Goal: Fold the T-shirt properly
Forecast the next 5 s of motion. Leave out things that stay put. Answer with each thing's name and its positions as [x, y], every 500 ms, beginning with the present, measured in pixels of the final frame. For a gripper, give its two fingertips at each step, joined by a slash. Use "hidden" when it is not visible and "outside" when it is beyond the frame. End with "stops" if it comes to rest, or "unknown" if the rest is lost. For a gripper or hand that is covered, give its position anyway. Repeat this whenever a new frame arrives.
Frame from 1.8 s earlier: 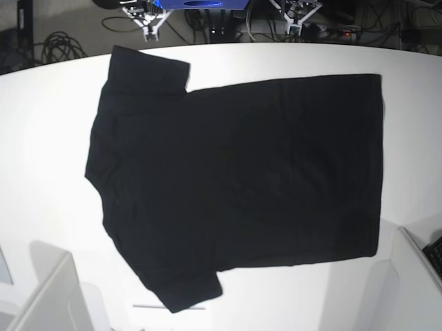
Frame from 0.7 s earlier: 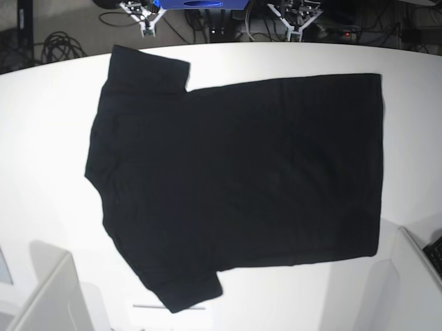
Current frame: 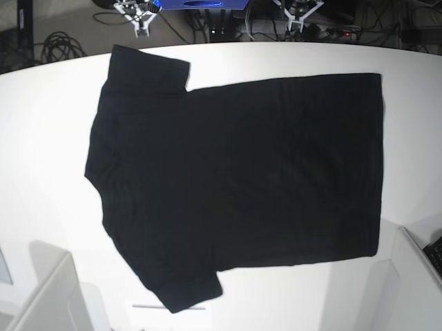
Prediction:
black T-shirt: [231, 177] [231, 177] [231, 177] [231, 177] [231, 177] [231, 177] [232, 177] [232, 177] [232, 177] [233, 167] [234, 164]
robot's left gripper: [291, 10]/[291, 10] outside [331, 9]/[331, 9] [385, 46]/[385, 46] [407, 60]/[379, 62] [396, 71]/[372, 76] [386, 77]/[363, 84] [384, 83]/[363, 91] [367, 89]/[367, 89] [370, 73]/[369, 74] [373, 76]/[372, 76]
robot's right gripper: [149, 13]/[148, 13] [134, 3]/[134, 3] [102, 12]/[102, 12] [86, 67]/[86, 67] [112, 98]/[96, 91] [112, 93]/[96, 85] [118, 84]/[115, 83] [120, 83]/[119, 83] [119, 83]/[119, 82] [116, 73]/[116, 73] [113, 81]/[113, 80]

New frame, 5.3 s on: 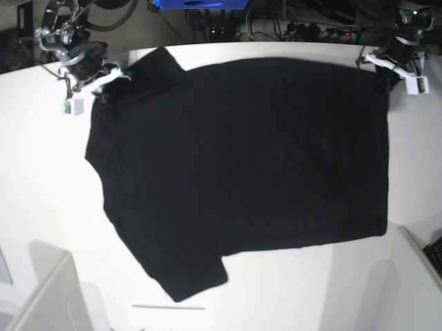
black T-shirt: [235, 165] [236, 185] [238, 192] [238, 194] [238, 195] [238, 195] [238, 195] [238, 195] [238, 195] [238, 191] [237, 172]
robot's left gripper: [382, 93]/[381, 93] [391, 111]/[390, 111] [397, 128]/[397, 129] [394, 142]/[393, 143] [390, 143]/[390, 143] [401, 149]/[384, 157] [415, 111]/[397, 127] [399, 109]/[384, 126] [392, 121]/[377, 138] [381, 126]/[381, 127] [383, 109]/[382, 109]
robot's right gripper: [110, 107]/[110, 107] [108, 144]/[107, 144] [110, 168]/[110, 168] [128, 188]/[128, 188] [130, 196]/[130, 196] [133, 203]/[117, 197] [88, 168]/[75, 155] [113, 146]/[102, 131] [110, 157]/[100, 142] [106, 149]/[106, 148] [99, 126]/[99, 126]

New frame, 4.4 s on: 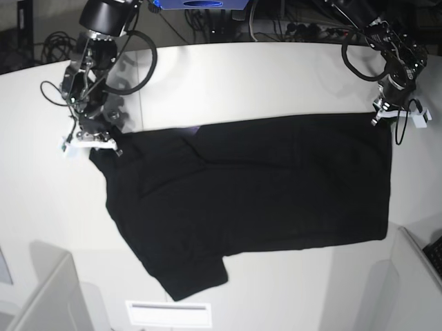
black T-shirt: [238, 195] [237, 176] [236, 157] [235, 138] stops
robot's left gripper: [381, 126]/[380, 127] [385, 113]/[384, 113] [384, 93]/[383, 94] [384, 77]/[383, 77] [388, 70]/[381, 73] [435, 77]/[413, 90] [437, 101]/[415, 115] [430, 107]/[426, 110] [429, 105]/[426, 107] [429, 105]/[426, 107] [432, 112]/[418, 122]
robot's right gripper: [108, 152]/[105, 147] [101, 133]/[100, 132] [96, 103]/[95, 102] [95, 81]/[94, 80] [96, 80]/[93, 78] [85, 97]/[70, 80] [96, 178]/[78, 166] [123, 230]/[105, 218] [138, 234]/[118, 226] [151, 230]/[129, 225] [141, 226]/[141, 226]

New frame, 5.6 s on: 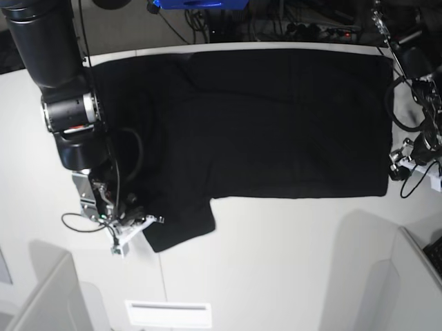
black T-shirt: [235, 135] [235, 135] [235, 135] [234, 134] [234, 134] [233, 132] [231, 129] [231, 122] [230, 116] [231, 108] [233, 102]
robot's left gripper: [412, 170]/[390, 182] [399, 193]/[374, 201] [393, 191]/[368, 199] [370, 196]/[369, 196] [373, 188]/[371, 188] [376, 189]/[375, 189] [380, 176]/[379, 176] [380, 169]/[379, 169] [385, 158]/[384, 158] [392, 140]/[390, 139] [391, 138]/[390, 138]
robot's right gripper: [142, 226]/[142, 226] [142, 226]/[141, 226] [142, 226]/[142, 226] [142, 226]/[141, 226] [136, 224]/[135, 224] [131, 219]/[131, 219] [124, 211]/[124, 211] [115, 195]/[115, 195] [116, 181]/[116, 181] [105, 174]/[105, 174] [92, 157]/[92, 156]

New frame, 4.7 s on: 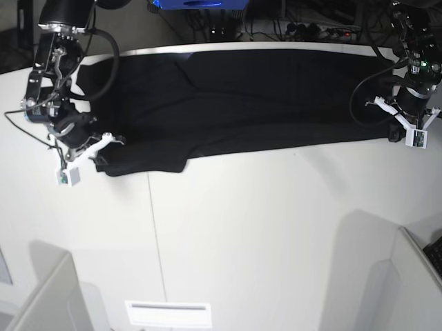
black T-shirt: [232, 105] [233, 100] [235, 97] [235, 96] [235, 96] [235, 95] [235, 95] [235, 95] [234, 110] [232, 131] [231, 140]
robot's left gripper: [392, 141]/[390, 141] [391, 137]/[390, 137] [392, 126]/[391, 126] [396, 117]/[395, 116] [395, 108]/[394, 107] [406, 118]/[381, 115] [384, 112]/[384, 112] [385, 110]/[385, 110] [373, 104]/[373, 104] [364, 139]/[364, 139] [394, 143]/[394, 143]
robot's right gripper: [105, 167]/[104, 167] [93, 145]/[93, 145] [95, 125]/[95, 125] [100, 108]/[99, 108] [99, 101]/[95, 99] [104, 126]/[101, 124] [97, 151]/[97, 151] [89, 163]/[89, 163] [109, 125]/[108, 125] [102, 164]/[102, 164] [99, 175]/[98, 175]

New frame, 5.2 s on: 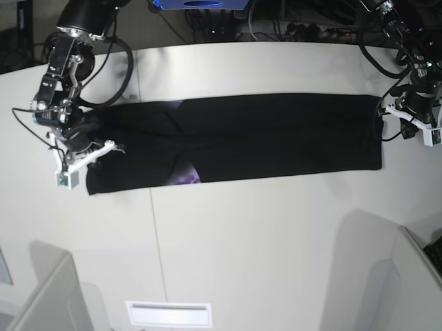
black T-shirt: [231, 140] [231, 140] [231, 140] [231, 140] [233, 140] [234, 140] [230, 140] [225, 141] [220, 142] [216, 142] [215, 142]
robot's left gripper: [405, 138]/[405, 138] [405, 119]/[380, 132] [377, 136]/[351, 146] [361, 136]/[359, 137] [387, 138]/[385, 139] [353, 140]/[350, 139] [314, 131]/[311, 131] [300, 142]/[297, 141] [280, 147]/[277, 147] [259, 147]/[256, 146] [260, 151]/[256, 150]
robot's right gripper: [100, 170]/[100, 170] [108, 161]/[107, 161] [108, 156]/[108, 156] [108, 156]/[108, 156] [115, 152]/[114, 152] stops

